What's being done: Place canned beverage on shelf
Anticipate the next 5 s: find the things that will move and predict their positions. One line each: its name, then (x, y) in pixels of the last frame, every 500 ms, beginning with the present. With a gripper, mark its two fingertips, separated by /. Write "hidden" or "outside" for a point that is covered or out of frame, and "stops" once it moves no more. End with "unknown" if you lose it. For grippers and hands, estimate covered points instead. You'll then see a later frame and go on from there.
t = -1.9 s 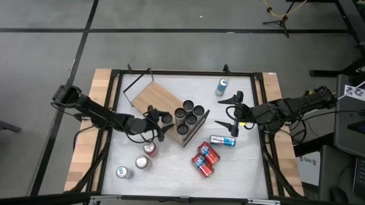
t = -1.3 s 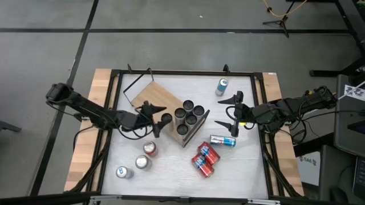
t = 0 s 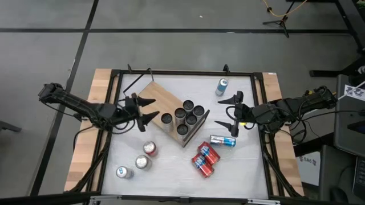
robot's left gripper: (156, 100)/(160, 112) (153, 114)/(155, 120) (157, 118)/(159, 122) (161, 117)/(164, 120) (163, 118)/(166, 122) (164, 118)/(166, 122) (162, 123)/(164, 127) (165, 122)/(167, 126) (164, 123)/(166, 127) (163, 125)/(164, 129) (160, 120)/(161, 124)
robot's right gripper: (215, 121)/(218, 103) (215, 121)/(218, 103) (215, 121)/(218, 103) (215, 121)/(218, 103) (215, 121)/(218, 103) (215, 121)/(218, 103) (215, 121)/(218, 103) (215, 121)/(218, 103) (215, 121)/(218, 103) (215, 118)/(219, 100) (219, 99)/(225, 85)

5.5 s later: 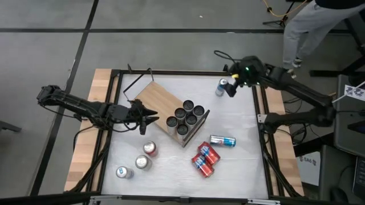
blue and silver can: (221, 87) (221, 87) (221, 87) (221, 87) (221, 87) (218, 80) (205, 70) (188, 77) (181, 89) (178, 97) (177, 99)
robot's right gripper: (220, 86)/(228, 75) (219, 84)/(227, 75) (217, 87)/(226, 79) (218, 90)/(226, 81) (219, 89)/(225, 83) (218, 83)/(223, 78) (207, 69)/(211, 63) (186, 78)/(190, 71) (179, 93)/(182, 86) (177, 99)/(180, 92) (176, 100)/(179, 94)

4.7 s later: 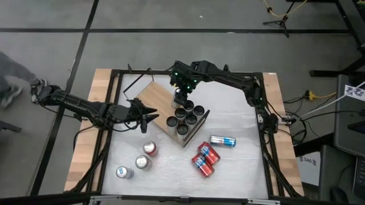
robot's right gripper: (177, 100)/(179, 93) (176, 99)/(179, 93) (175, 102)/(178, 95) (175, 103)/(178, 96) (174, 105)/(177, 98) stops

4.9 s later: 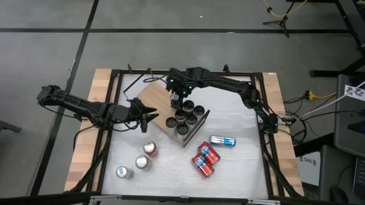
blue and silver can: (175, 102) (175, 102) (175, 102) (174, 102) (173, 101) (170, 101) stops
robot's left gripper: (157, 110)/(159, 114) (157, 110)/(159, 114) (157, 110)/(159, 114) (157, 110)/(159, 114) (157, 108)/(159, 113) (152, 98)/(155, 102) stops
robot's right gripper: (173, 105)/(177, 94) (171, 104)/(174, 92) (171, 105)/(174, 93) (171, 104)/(174, 94) (171, 102)/(174, 95) (166, 99)/(172, 93) stops

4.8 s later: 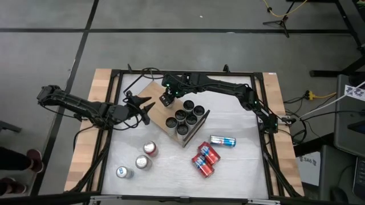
robot's left gripper: (152, 98)/(155, 102) (152, 98)/(155, 102) (152, 98)/(155, 102) (152, 98)/(155, 102) (153, 91)/(157, 95) (162, 82)/(164, 87) (175, 77)/(178, 82) (174, 73)/(177, 78) (172, 71)/(175, 76) (171, 71)/(177, 79) (183, 75)/(187, 86)
robot's right gripper: (166, 96)/(173, 91) (166, 96)/(173, 91) (164, 97)/(173, 90) (165, 97)/(173, 89) (182, 91)/(189, 80) (202, 84)/(209, 71) (218, 87)/(226, 73) (223, 92)/(231, 80) (222, 93)/(230, 81) stops

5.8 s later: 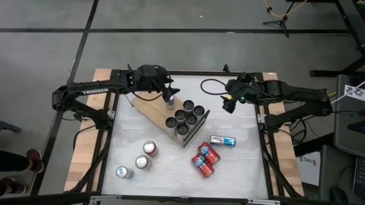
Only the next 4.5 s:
blue and silver can: (170, 101) (170, 101) (170, 101) (170, 101) (170, 101) (170, 101) (169, 101) (169, 99) (165, 96) (161, 92)
robot's left gripper: (174, 81)/(180, 90) (176, 75)/(182, 83) (172, 68)/(180, 76) (166, 83)/(176, 89) (167, 90)/(177, 97) (165, 92)/(175, 99) (164, 93)/(173, 100) (165, 94)/(171, 99) (164, 91)/(168, 97) (160, 85)/(162, 92)

